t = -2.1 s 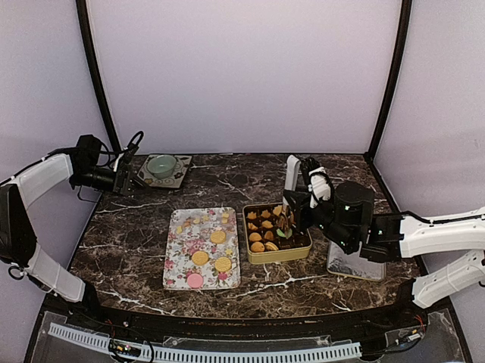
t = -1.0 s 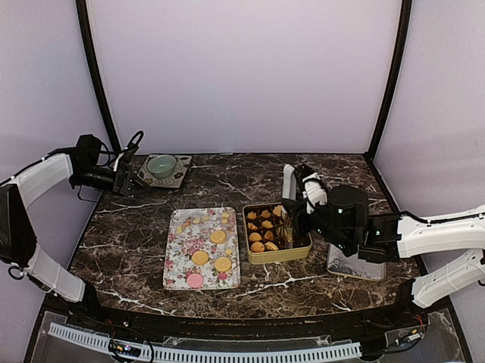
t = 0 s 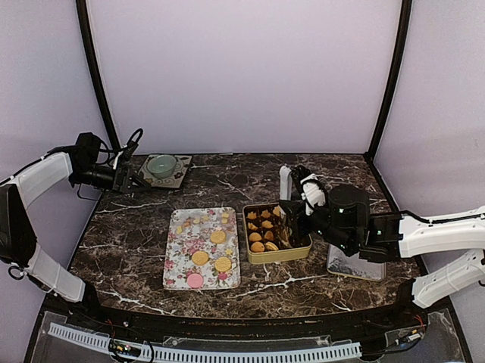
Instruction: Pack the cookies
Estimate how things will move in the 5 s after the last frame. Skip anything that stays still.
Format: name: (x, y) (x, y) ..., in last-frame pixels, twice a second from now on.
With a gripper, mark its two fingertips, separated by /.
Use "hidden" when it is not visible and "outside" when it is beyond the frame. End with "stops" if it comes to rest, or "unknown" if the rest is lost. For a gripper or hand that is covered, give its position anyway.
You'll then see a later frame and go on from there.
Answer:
metal tongs with white handle: (285, 206) (262, 197) (223, 183) (211, 184) (215, 189) (218, 180) (220, 164) (221, 168) (220, 183) (222, 181) (226, 167)
robot's right gripper: (280, 202)/(287, 198) (276, 193)/(290, 185) (220, 177)/(233, 169) (208, 180)/(220, 173) (211, 188)/(221, 182) (213, 187)/(218, 184) (217, 156)/(222, 154) (212, 177)/(223, 171) (214, 185)/(224, 179) (216, 185)/(221, 183) (222, 162)/(227, 160)

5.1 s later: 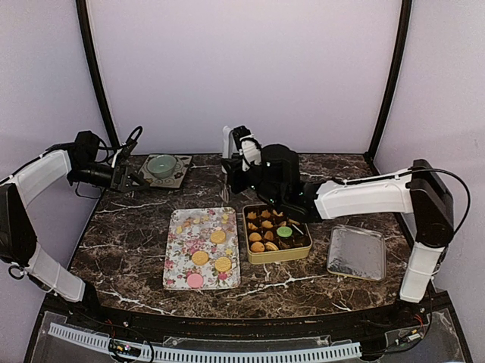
metal tongs with white handle: (227, 166) (246, 163) (221, 183) (219, 189) (219, 189) (220, 186) (229, 171) (287, 180) (301, 200) (306, 202) (306, 203)
small yellow flower-shaped cookie: (225, 216) (225, 216) (225, 216) (225, 216) (225, 216) (225, 214) (227, 203) (279, 217) (299, 235) (304, 237) (304, 238)
robot's right gripper: (224, 161)/(229, 159) (242, 159)/(248, 157) (215, 180)/(224, 176) (214, 187)/(225, 182) (216, 187)/(223, 183) (216, 183)/(222, 180) (229, 169)/(235, 167) (285, 180)/(291, 177) (299, 202)/(305, 199) (302, 200)/(312, 195) (304, 198)/(310, 195)

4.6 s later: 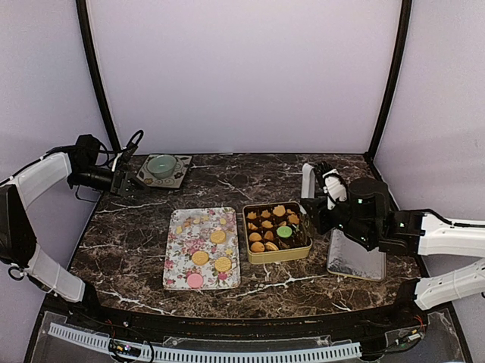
metal tongs with white handle: (306, 202) (306, 204) (305, 205) (308, 193) (303, 194) (297, 196) (293, 198) (291, 199) (294, 194) (292, 197) (286, 205)
small yellow flower-shaped cookie: (305, 236) (304, 238) (303, 240) (301, 230) (302, 228) (300, 227) (299, 227) (299, 227) (297, 223) (292, 231) (288, 243)
robot's right gripper: (302, 200)/(312, 195) (305, 199)/(310, 196) (302, 205)/(308, 202) (305, 190)/(314, 186) (299, 191)/(307, 188) (294, 188)/(301, 184) (288, 199)/(293, 193) (290, 201)/(294, 195) (288, 202)/(297, 192) (291, 193)/(300, 182) (280, 210)/(287, 200)

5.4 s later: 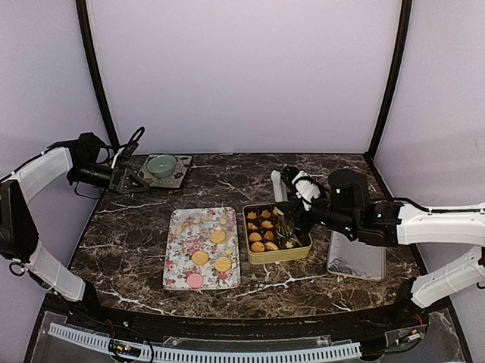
metal tongs with white handle: (283, 205) (277, 209) (281, 204) (288, 192) (293, 187) (294, 187) (295, 190) (291, 195) (289, 197) (290, 195) (285, 194)
green round cookie: (285, 231) (286, 230) (288, 227) (291, 222) (289, 223) (285, 230) stops
robot's right gripper: (277, 205)/(284, 197) (273, 208)/(283, 197) (276, 204)/(282, 198) (282, 193)/(287, 187) (295, 181)/(300, 177) (291, 187)/(302, 178) (293, 187)/(297, 184) (288, 193)/(293, 190) (285, 194)/(289, 191) (286, 194)/(290, 190) (278, 197)/(282, 193)

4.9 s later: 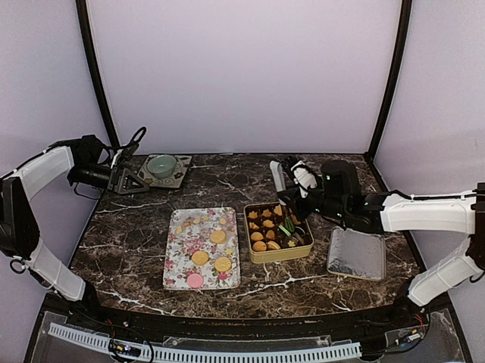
metal tongs with white handle: (284, 196) (291, 187) (292, 179) (292, 188) (294, 185) (231, 158) (191, 200) (193, 216) (195, 220) stops
robot's left gripper: (147, 189)/(148, 188) (147, 189)/(148, 188) (147, 190)/(148, 188) (147, 190)/(148, 188) (148, 190)/(149, 188) (141, 192)/(147, 190) stops
robot's right gripper: (279, 194)/(283, 191) (288, 185)/(292, 181) (291, 176)/(295, 172) (287, 191)/(291, 188) (291, 184)/(295, 182) (239, 150)/(244, 148) (191, 207)/(195, 206) (196, 204)/(207, 207) (192, 197)/(211, 202) (272, 177)/(290, 182) (324, 242)/(338, 243)

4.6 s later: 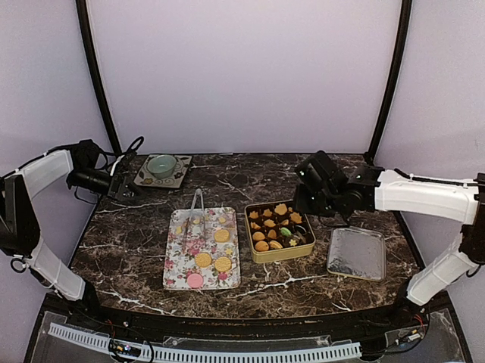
yellow tin lid with bear print: (356, 253) (356, 253) (357, 252) (355, 229) (330, 173) (275, 130) (236, 112) (222, 110) (218, 114) (222, 128) (226, 125)
robot's left gripper: (140, 196)/(146, 196) (140, 195)/(145, 195) (140, 196)/(145, 196) (146, 194)/(150, 195) (173, 173)/(170, 174) (197, 168)/(189, 158) (208, 143)/(194, 134) (204, 137)/(194, 131) (194, 129)/(191, 128) (198, 141)/(196, 139) (203, 137)/(202, 136)
robot's right gripper: (294, 200)/(310, 203) (323, 244)/(336, 245) (323, 246)/(328, 247) (335, 227)/(335, 227) (334, 147)/(334, 147) (279, 114)/(279, 115) (255, 98)/(255, 98) (246, 104)/(246, 104) (255, 103)/(242, 116) (257, 98)/(257, 111) (238, 150)/(241, 154)

